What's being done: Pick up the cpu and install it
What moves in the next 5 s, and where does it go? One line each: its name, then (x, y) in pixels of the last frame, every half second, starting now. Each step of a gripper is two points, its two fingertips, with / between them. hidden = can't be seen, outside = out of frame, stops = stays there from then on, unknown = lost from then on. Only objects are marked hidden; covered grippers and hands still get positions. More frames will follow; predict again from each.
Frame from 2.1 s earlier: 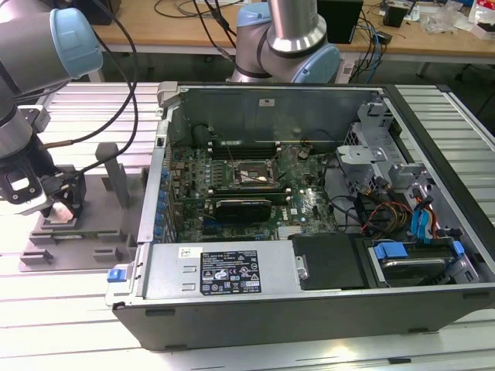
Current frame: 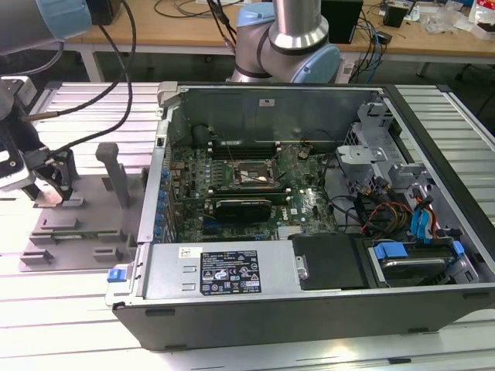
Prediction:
square silver CPU chip: (49, 198) (46, 194) (43, 190) (40, 186) (37, 182) (34, 177) (31, 172) (28, 168) (25, 163) (22, 158) (18, 152)
gripper: (73, 199)/(47, 200) (70, 194)/(43, 195) (67, 191)/(40, 191) (65, 187)/(38, 188) (63, 184)/(35, 184) (61, 181)/(33, 182) (58, 176)/(29, 177) (55, 171)/(26, 172) (52, 167)/(23, 168) (49, 161)/(18, 162) (46, 157)/(15, 158)

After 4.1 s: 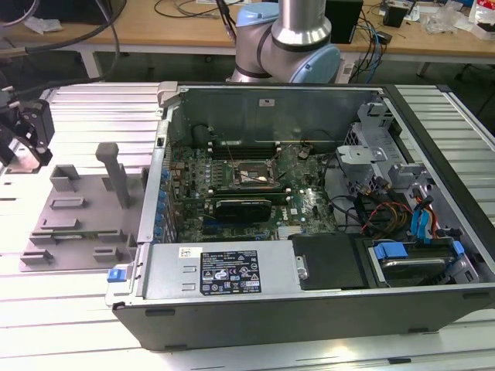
square silver CPU chip: (25, 162) (21, 157) (17, 151) (13, 145) (10, 138) (6, 131) (2, 124) (1, 120) (0, 117) (4, 117) (12, 117)
gripper: (51, 166)/(21, 166) (48, 160)/(17, 161) (45, 156)/(14, 157) (43, 152)/(11, 153) (39, 146)/(6, 147) (35, 140)/(2, 141) (30, 132)/outside (26, 126)/outside (25, 124)/outside (34, 124)/outside (40, 124)/(5, 125)

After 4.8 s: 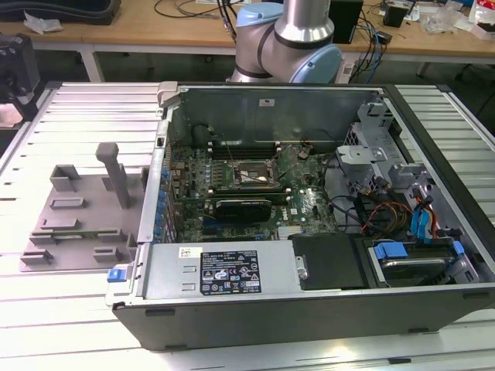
square silver CPU chip: (7, 117) (19, 117) (30, 117) (41, 117) (54, 116) (66, 116) (79, 116) (94, 116) (109, 116) (127, 115) (139, 115)
gripper: (38, 124)/(3, 125) (49, 124)/(15, 125) (61, 124)/(26, 125) (71, 124)/(37, 124) (81, 123)/(47, 124) (92, 123)/(58, 124) (100, 123)/(66, 124) (117, 123)/(84, 124) (132, 123)/(99, 124) (151, 122)/(118, 123) (161, 122)/(128, 123)

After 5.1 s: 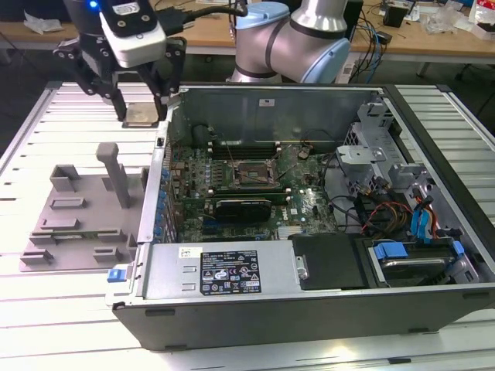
square silver CPU chip: (142, 115) (161, 115) (177, 115) (191, 115) (207, 118) (224, 121) (240, 124) (251, 126) (253, 130) (254, 134) (255, 138)
gripper: (165, 122)/(132, 123) (181, 122)/(149, 123) (196, 122)/(164, 123) (212, 122)/(180, 122) (230, 121)/(198, 122) (254, 121)/(222, 122) (262, 129)/(231, 130) (268, 133)/(237, 134) (268, 134)/(238, 135) (268, 139)/(239, 140) (268, 141)/(240, 142)

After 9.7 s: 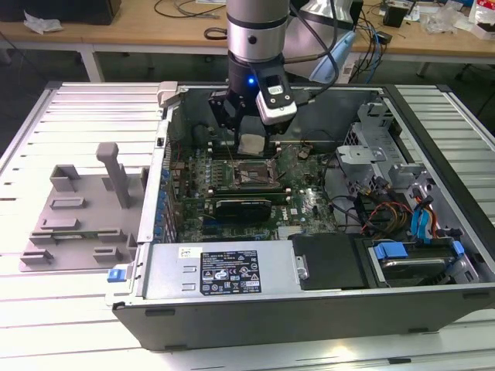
gripper: (264, 149)/(240, 146) (264, 151)/(241, 145) (264, 153)/(242, 145) (263, 155)/(244, 145) (262, 156)/(245, 144) (261, 158)/(246, 144) (260, 159)/(247, 145) (258, 161)/(249, 145) (256, 163)/(250, 146) stops

